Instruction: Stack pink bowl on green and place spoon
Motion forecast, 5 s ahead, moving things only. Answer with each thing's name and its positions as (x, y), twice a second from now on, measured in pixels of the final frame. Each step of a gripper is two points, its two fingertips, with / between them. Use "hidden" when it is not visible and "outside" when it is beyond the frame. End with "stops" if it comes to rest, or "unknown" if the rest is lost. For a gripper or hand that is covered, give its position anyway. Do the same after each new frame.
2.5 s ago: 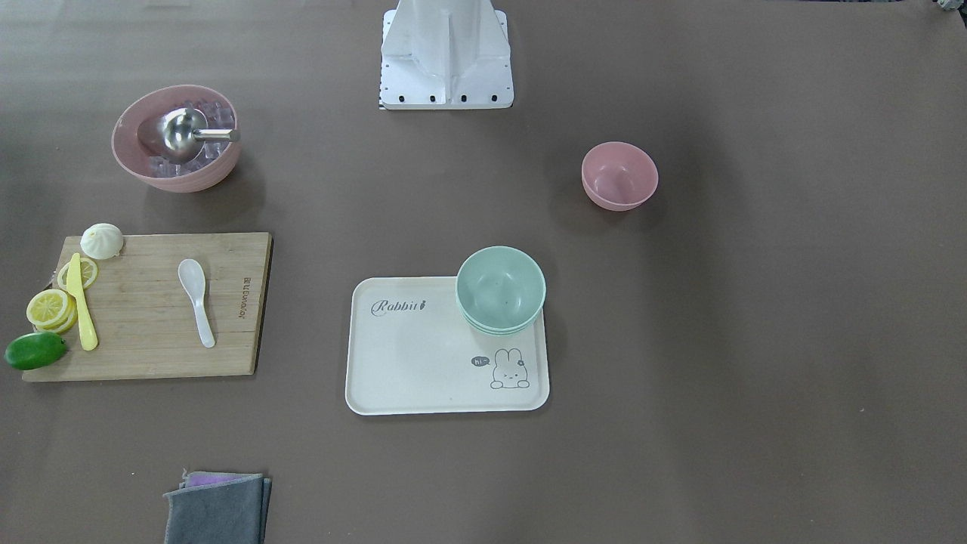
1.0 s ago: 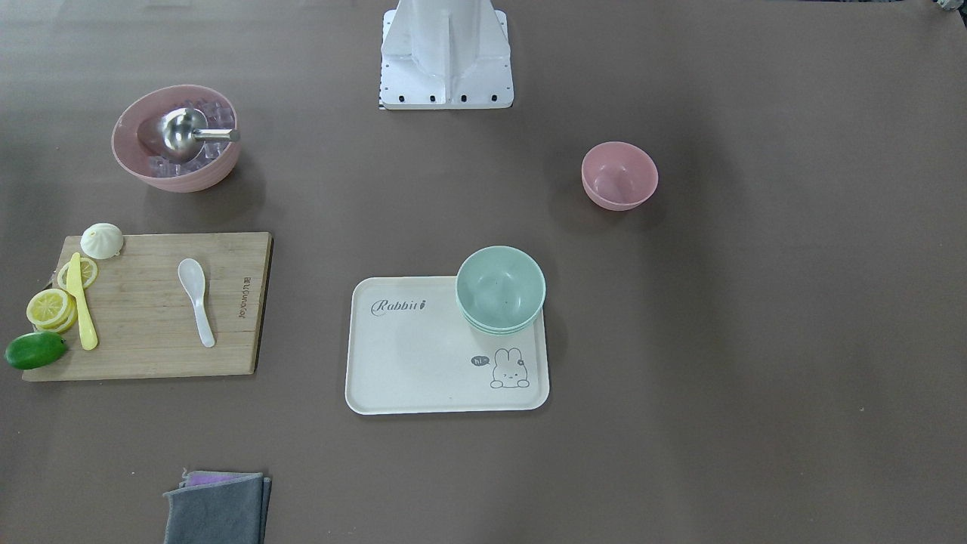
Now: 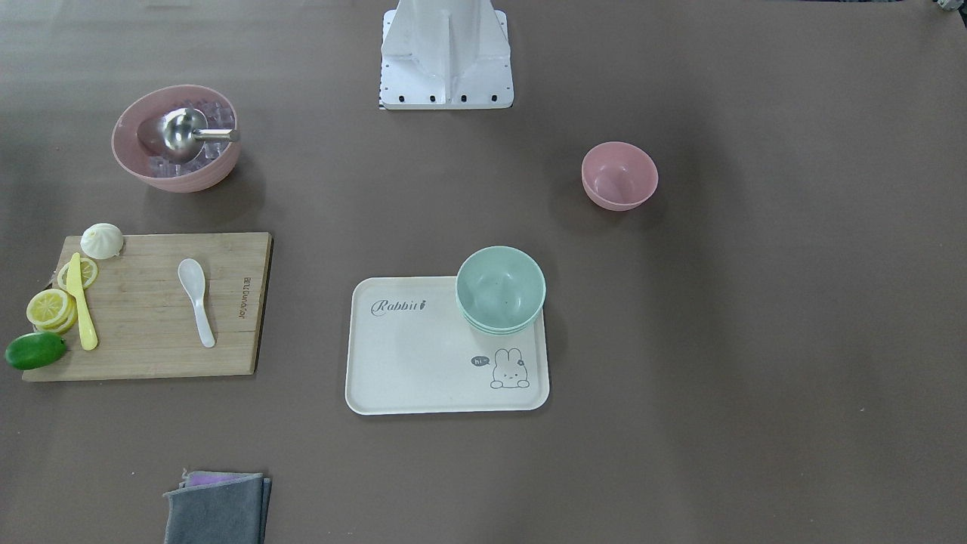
robot's left gripper: outside outside outside outside/(924, 203) (735, 188)/(687, 188) (683, 172)/(638, 173) (683, 173)/(643, 174) (662, 175)/(629, 176) (647, 176)/(643, 176) (658, 160)/(657, 160) (678, 165)/(676, 165)
robot's right gripper: outside outside outside outside outside outside outside outside outside outside (60, 291)/outside

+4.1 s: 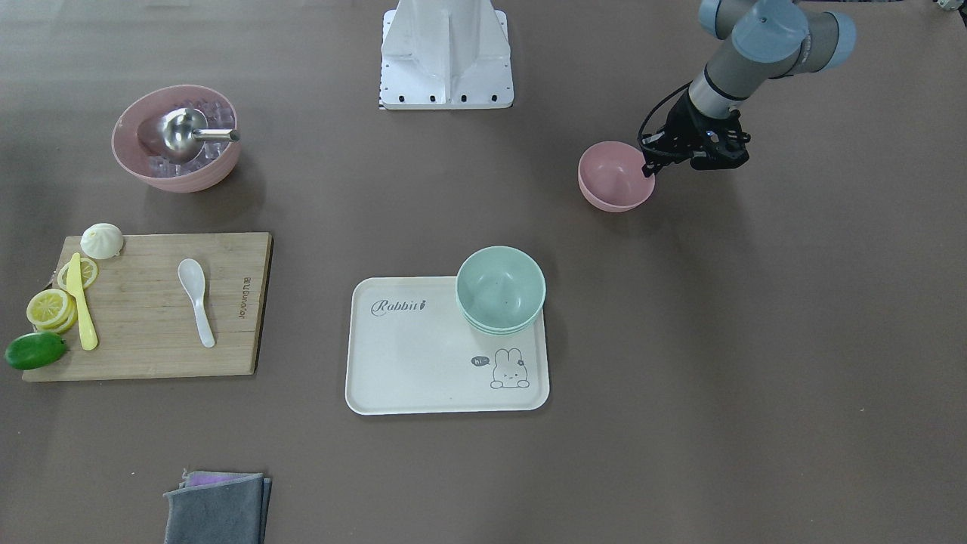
small pink bowl: (616, 177) (627, 181) (637, 186) (648, 190) (648, 193) (648, 196) (633, 208) (601, 229) (570, 250) (546, 256) (521, 262)
white spoon: (196, 298) (196, 298) (196, 298) (196, 298) (196, 298) (196, 298) (191, 302) (180, 311) (169, 319) (164, 320) (158, 322)
robot's left gripper: (646, 174)/(644, 174) (668, 159)/(666, 159) (678, 169)/(677, 169) (682, 185)/(680, 186) (680, 191)/(679, 191) (682, 192)/(680, 192) (681, 192)/(680, 192) (658, 202)/(656, 202) (605, 244)/(603, 245) (554, 269)/(552, 269) (537, 263)/(535, 263)
robot's right gripper: outside outside (105, 296)/(34, 314) (196, 309)/(136, 331) (218, 310)/(167, 328) (221, 310)/(187, 322) (221, 311)/(201, 318) (210, 320)/(201, 324) (185, 335)/(174, 338) (170, 342)/(159, 346) (170, 342)/(158, 346)

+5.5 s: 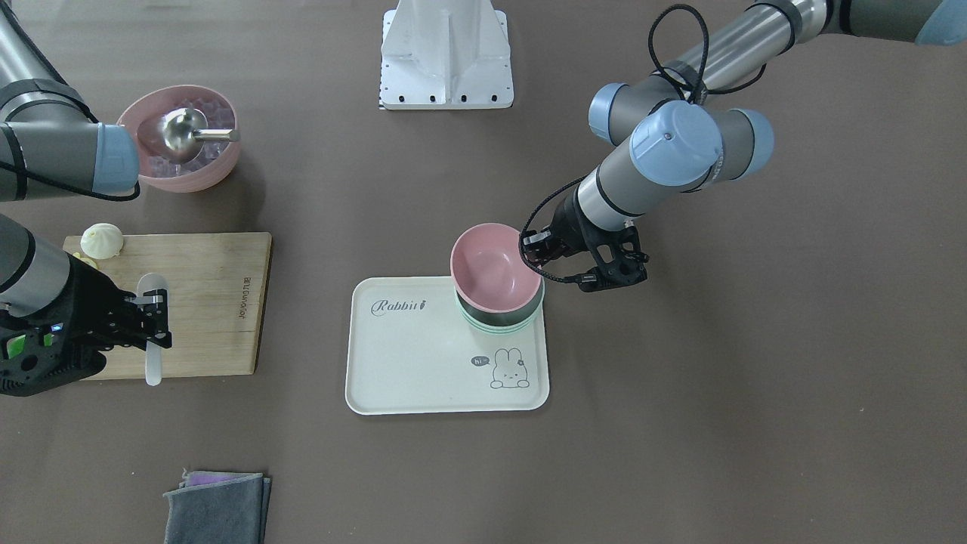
white spoon: (153, 323) (159, 324) (166, 325) (172, 326) (296, 308) (422, 290) (488, 291) (494, 308) stops
robot's left gripper: (533, 263)/(531, 263) (539, 268)/(537, 268) (541, 272)/(538, 272) (579, 276)/(535, 282) (768, 290)/(724, 295) (861, 288)/(817, 289) (865, 288)/(822, 290) (865, 289)/(821, 290) (959, 300)/(906, 298) outside outside
robot's right gripper: (170, 342)/(159, 346) (172, 343)/(160, 346) (172, 343)/(161, 346) (186, 345)/(175, 348) (335, 317)/(324, 318) (472, 301)/(462, 300) (498, 305)/(488, 305) (515, 303)/(477, 303) (479, 286)/(417, 286) (245, 279)/(173, 283) outside

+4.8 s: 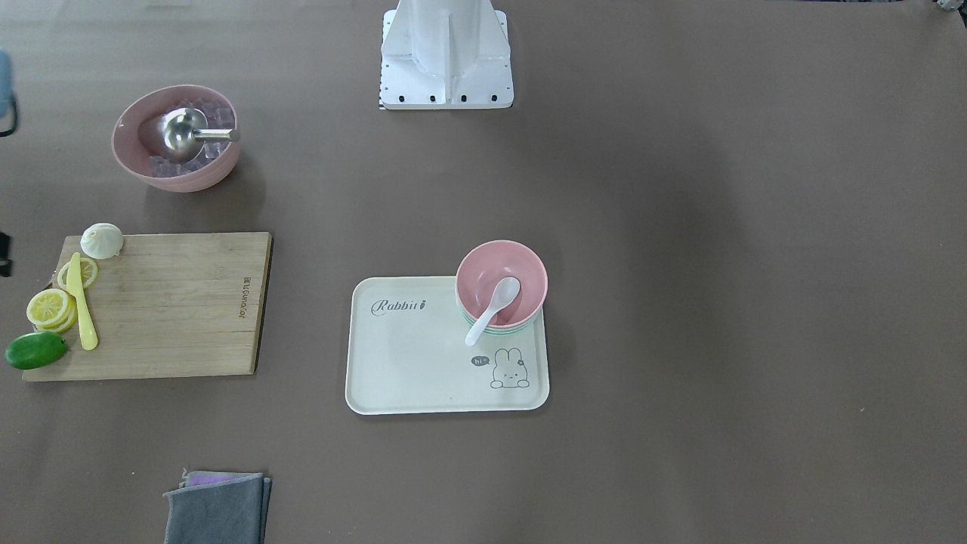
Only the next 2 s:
robot's right gripper: (12, 270)/outside outside outside outside outside

